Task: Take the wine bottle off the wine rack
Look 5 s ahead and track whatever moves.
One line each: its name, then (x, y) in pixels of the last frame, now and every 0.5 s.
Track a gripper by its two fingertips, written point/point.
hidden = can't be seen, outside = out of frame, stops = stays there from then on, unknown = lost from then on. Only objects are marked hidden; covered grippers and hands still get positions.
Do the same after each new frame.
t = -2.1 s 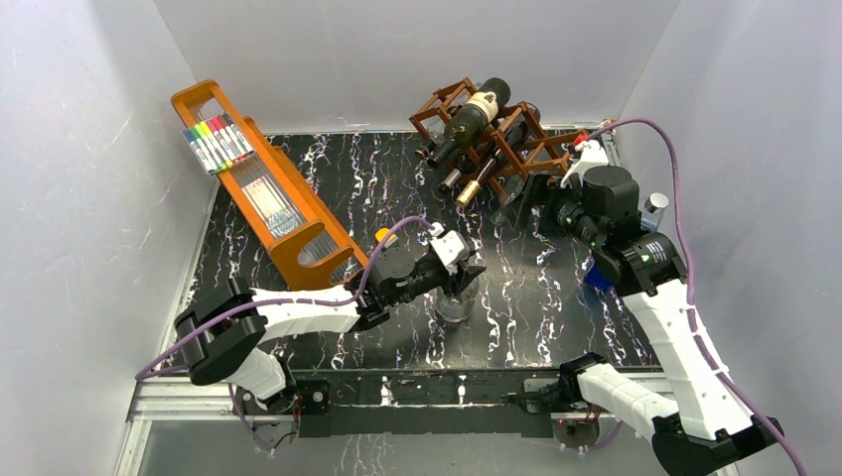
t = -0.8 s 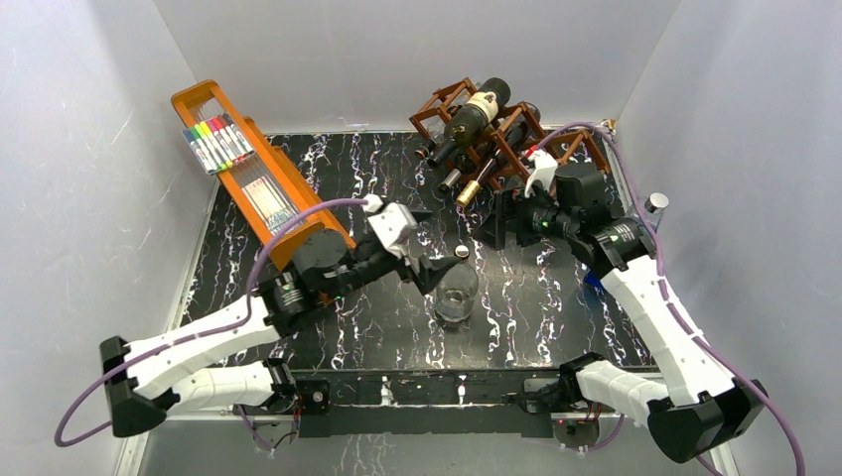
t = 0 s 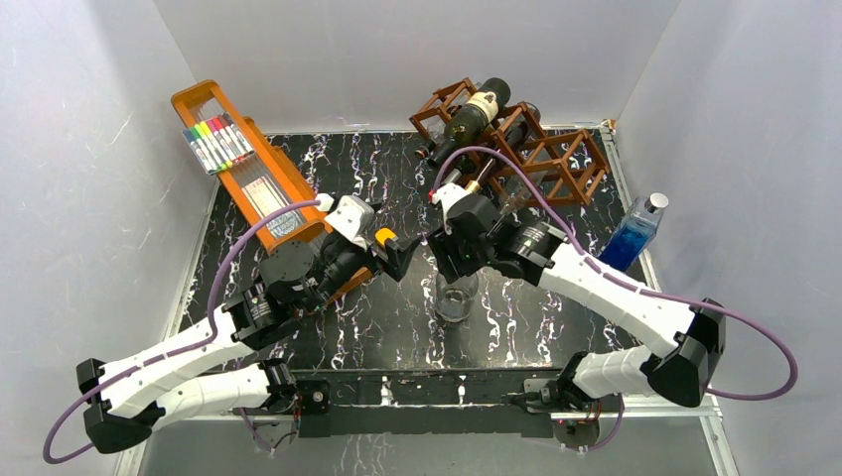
clear glass bottle: (455, 288) (462, 285) (499, 273) (541, 257) (564, 249) stops
robot's left gripper: (382, 203)/(422, 233) (384, 204)/(424, 233) (388, 207)/(428, 235) (386, 207)/(426, 235) (384, 216)/(423, 245) (382, 217)/(421, 246) (384, 218)/(422, 248) (389, 221)/(426, 250) (396, 226)/(433, 252) (386, 215)/(423, 227) (413, 180)/(448, 185)
robot's right gripper: (440, 268)/(462, 254) (456, 258)/(471, 251) (498, 238)/(515, 235) (552, 219)/(570, 220) (577, 213)/(594, 217) (580, 210)/(597, 215) (577, 211)/(594, 216) (569, 191)/(601, 200) (556, 161)/(599, 169) (485, 182)/(520, 172) (494, 195)/(533, 186)

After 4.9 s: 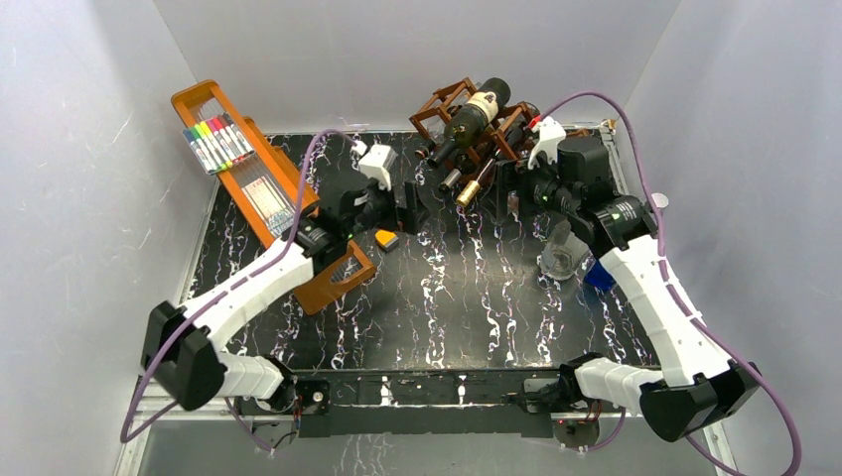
green wine bottle with cream label: (472, 118) (472, 118) (472, 118) (473, 118) (473, 117) (462, 131) (446, 176) (432, 215) (435, 236) (438, 257) (441, 275)
robot's left gripper: (397, 203)/(432, 210) (415, 155)/(450, 155) (432, 146)/(454, 145) (451, 154)/(458, 153) (451, 155)/(458, 153) (444, 149)/(450, 147) (411, 205)/(417, 205) (394, 254)/(402, 254) (391, 272)/(399, 273) (399, 276)/(406, 278) (409, 282)/(417, 285)
robot's right gripper: (482, 200)/(517, 191) (500, 200)/(539, 191) (501, 201)/(540, 192) (503, 202)/(542, 193) (504, 202)/(544, 193) (502, 203)/(541, 195) (497, 204)/(535, 195) (455, 227)/(485, 210) (424, 290)/(437, 253) (420, 279)/(425, 239) (422, 286)/(427, 249)

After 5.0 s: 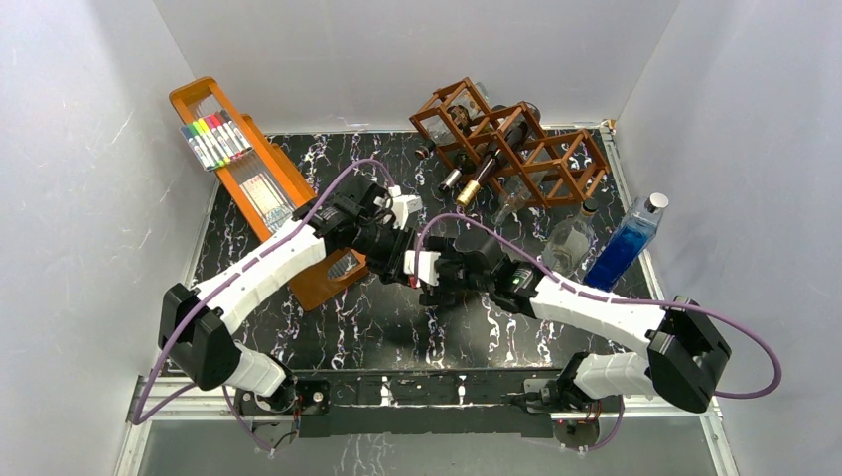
green wine bottle with cream label: (441, 275) (450, 284) (453, 287) (454, 287) (457, 286) (462, 284) (464, 288) (468, 292) (501, 267) (541, 261) (550, 264)
robot's left gripper: (409, 283)/(417, 285) (408, 263)/(434, 271) (400, 247)/(425, 258) (412, 245)/(427, 250) (417, 250)/(425, 253) (420, 247)/(429, 250) (420, 246)/(429, 249) (408, 231)/(439, 244) (401, 220)/(433, 236) stops
robot's right gripper: (423, 285)/(427, 249) (424, 291)/(434, 257) (423, 285)/(440, 253) (427, 284)/(445, 253) (429, 284)/(448, 253) (417, 261)/(442, 229) (419, 263)/(433, 246) (444, 248)/(456, 239) (510, 223)/(526, 222) (556, 215)/(572, 217) (566, 227)/(582, 231)

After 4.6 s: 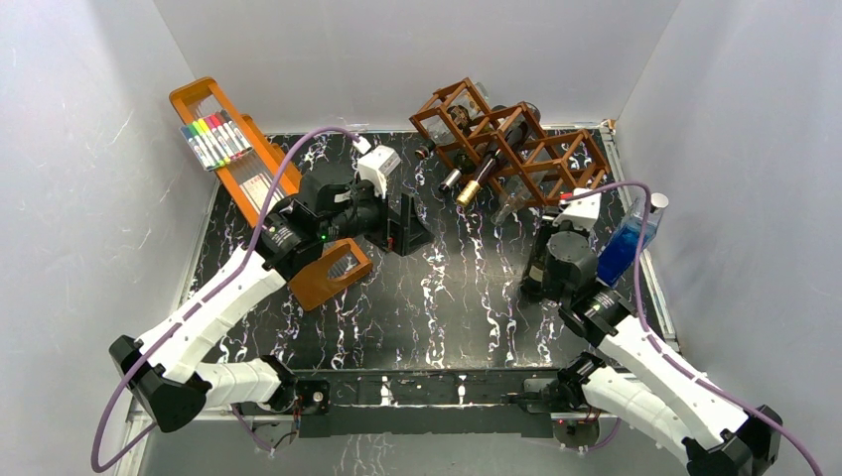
green wine bottle with cream label: (543, 262) (550, 264) (557, 267) (565, 269) stops
robot's left gripper: (403, 220)/(434, 236) (405, 221)/(436, 237) (406, 222)/(437, 237) (408, 220)/(438, 236) (436, 186)/(469, 198) (446, 162)/(476, 178) (466, 189)/(486, 198) (478, 185)/(490, 187) (483, 189)/(493, 190) (483, 193)/(490, 193) (479, 198)/(487, 197)
robot's right gripper: (554, 214)/(570, 216) (563, 226)/(579, 229) (577, 232)/(594, 238) (572, 210)/(620, 222) (516, 182)/(564, 169) (521, 193)/(568, 178) (526, 196)/(574, 182) (532, 198)/(580, 184) stops

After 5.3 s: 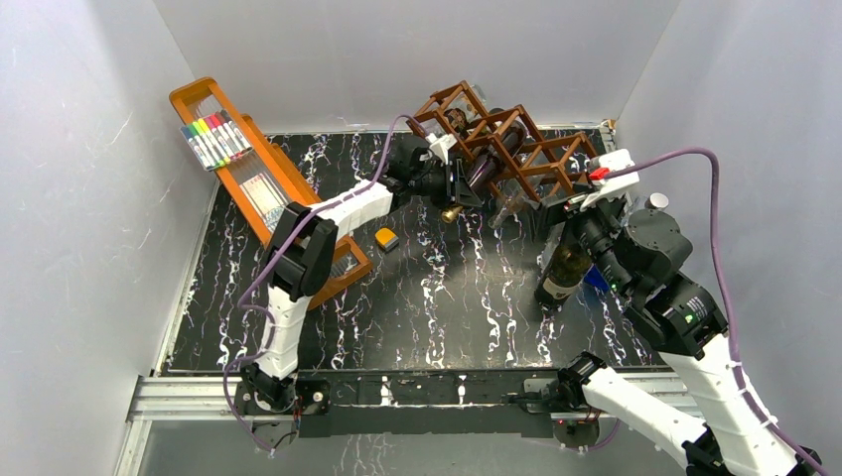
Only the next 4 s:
dark red wine bottle with gold foil: (488, 166) (477, 180) (459, 204) (441, 234) (427, 259) (421, 268) (423, 271) (430, 274) (439, 274)
robot's left gripper: (473, 206)/(480, 204) (462, 218)/(470, 216) (445, 234)/(454, 232) (413, 275)/(425, 275) (397, 294)/(409, 296) (392, 300)/(404, 302) (393, 300)/(405, 301) (397, 261)/(425, 272) (393, 222)/(420, 238)
robot's right gripper: (525, 199)/(572, 183) (518, 197)/(564, 181) (507, 200)/(551, 180) (459, 242)/(483, 206) (433, 291)/(436, 250) (406, 297)/(404, 258) (401, 293)/(403, 261) (407, 278)/(418, 248) (417, 261)/(436, 236)

